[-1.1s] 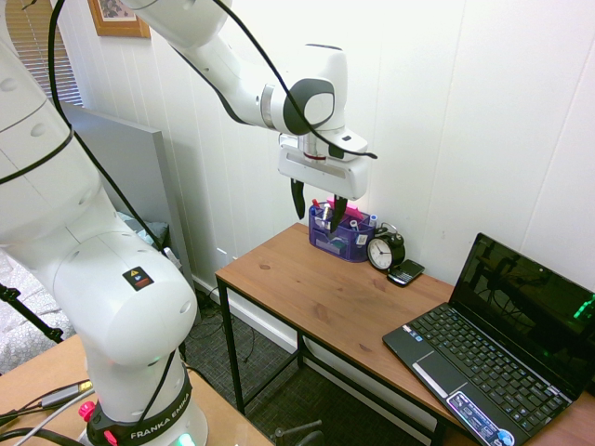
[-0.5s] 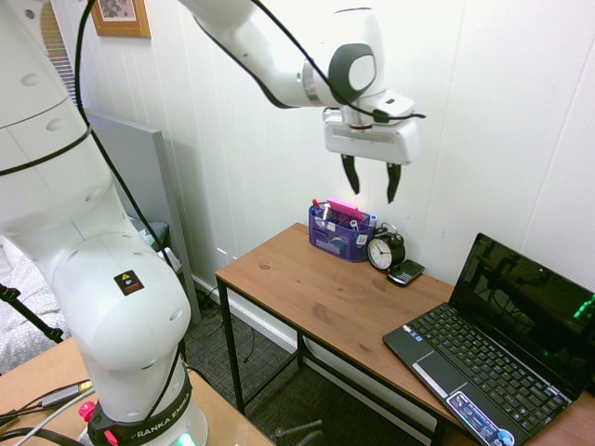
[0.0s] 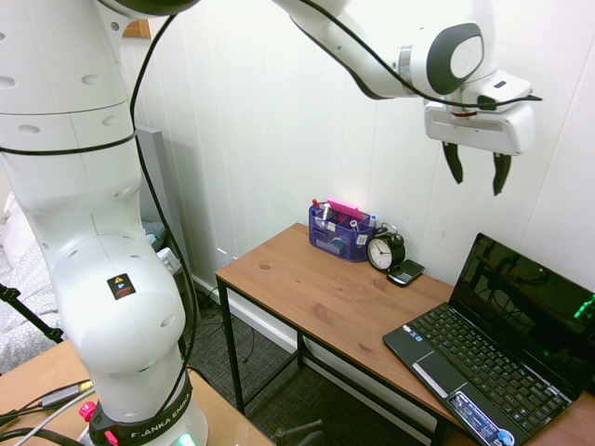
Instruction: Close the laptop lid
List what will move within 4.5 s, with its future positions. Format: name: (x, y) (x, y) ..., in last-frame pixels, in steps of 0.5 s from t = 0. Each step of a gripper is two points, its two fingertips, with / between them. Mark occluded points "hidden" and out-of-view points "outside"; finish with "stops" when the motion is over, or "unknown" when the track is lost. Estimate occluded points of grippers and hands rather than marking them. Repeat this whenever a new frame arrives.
black laptop: (499, 341) (499, 341) (499, 341) (499, 341) (499, 341) (499, 342) (495, 347) (485, 359) (478, 370) (477, 374)
gripper: (499, 191)/(464, 180) (553, 232)/(517, 216) (578, 273)/(543, 253) (574, 280)/(548, 265) (561, 281)/(549, 273) (550, 279)/(549, 279) (520, 281)/(520, 281) (495, 306)/(495, 306) (475, 330)/(475, 330) (466, 359)/(466, 359)

